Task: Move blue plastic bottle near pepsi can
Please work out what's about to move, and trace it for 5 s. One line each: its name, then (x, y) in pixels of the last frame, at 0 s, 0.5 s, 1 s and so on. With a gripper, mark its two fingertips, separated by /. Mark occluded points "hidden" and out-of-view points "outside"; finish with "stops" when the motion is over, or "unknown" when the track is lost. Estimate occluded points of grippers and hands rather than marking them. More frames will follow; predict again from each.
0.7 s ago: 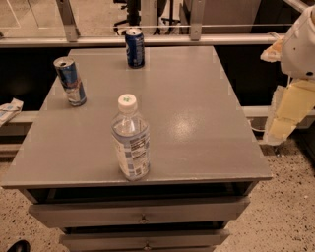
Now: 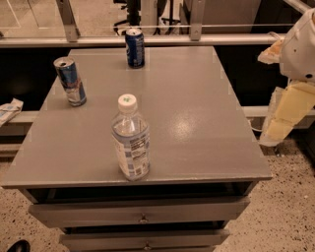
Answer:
clear plastic water bottle: (131, 139) (131, 139) (131, 139) (131, 139) (131, 138) (131, 137) (140, 122) (155, 100) (169, 78) (166, 71) (163, 50)
robot gripper with yellow fingers: (263, 142)/(259, 59) (234, 154)/(229, 69) (206, 165)/(199, 79) (180, 170)/(173, 89) (158, 163)/(154, 99) (136, 157)/(136, 109) (138, 139)/(140, 100) (152, 116)/(155, 80) (165, 93)/(170, 60) (162, 87)/(167, 55) (158, 63)/(163, 36)

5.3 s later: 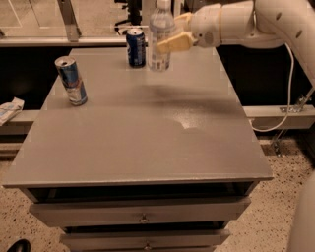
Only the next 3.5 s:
clear plastic water bottle: (160, 35) (160, 33) (160, 31) (158, 32) (156, 36) (154, 37) stops
robot gripper with yellow fingers: (156, 48)/(161, 24) (155, 44)/(161, 24) (154, 40)/(161, 24) (152, 40)/(159, 26) (149, 43)/(156, 30) (147, 45)/(154, 31) (145, 51)/(154, 27) (145, 55)/(155, 24)

